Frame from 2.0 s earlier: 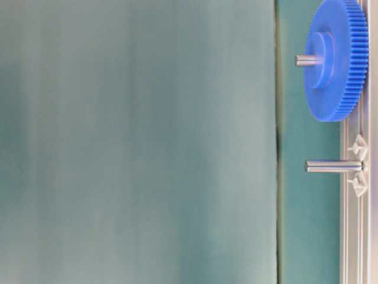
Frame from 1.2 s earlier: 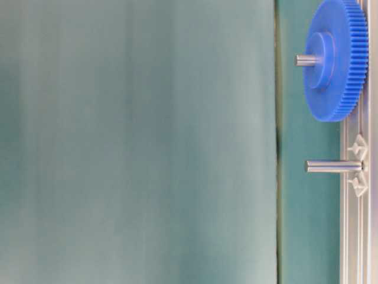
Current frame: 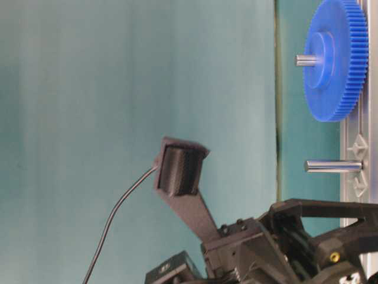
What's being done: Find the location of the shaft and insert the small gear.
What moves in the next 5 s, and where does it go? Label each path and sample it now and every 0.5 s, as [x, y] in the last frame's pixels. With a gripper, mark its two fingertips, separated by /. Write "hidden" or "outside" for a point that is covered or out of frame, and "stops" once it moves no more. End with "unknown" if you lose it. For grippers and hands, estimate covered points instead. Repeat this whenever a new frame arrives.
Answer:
small blue gear: hidden hidden hidden hidden [332, 192] [323, 187] [315, 183] [306, 178] [304, 169] [305, 166] [305, 166]
black robot gripper: outside outside outside outside [326, 203]/[316, 194] [321, 200]/[310, 191] [316, 197]/[304, 189] [311, 194]/[299, 186] [306, 180]/[295, 173] [305, 172]/[294, 165] [305, 171]/[294, 165]

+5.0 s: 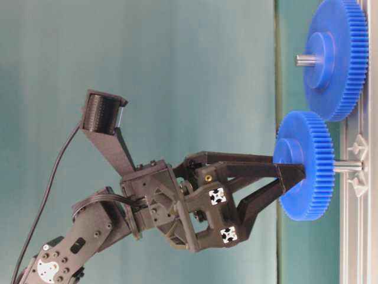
small blue gear: [305, 166] [305, 166] [305, 166] [302, 166] [302, 166] [302, 166] [302, 165] [303, 166] [303, 166] [311, 166] [347, 166]
black robot gripper: [305, 171]/[294, 164] [305, 170]/[294, 164] [304, 168]/[293, 163] [287, 154]/[283, 154] [282, 159]/[278, 158] [255, 160]/[253, 160] [281, 157]/[279, 157] [282, 157]/[279, 157] [237, 148]/[235, 147] [286, 165]/[283, 165] [262, 161]/[259, 160]

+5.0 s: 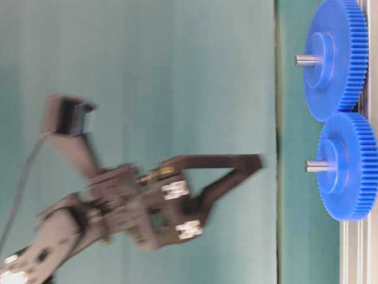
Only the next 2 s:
black robot gripper: [262, 161]/[259, 160] [187, 201]/[184, 199] [191, 214]/[188, 212] [195, 227]/[192, 224] [198, 235]/[194, 231]

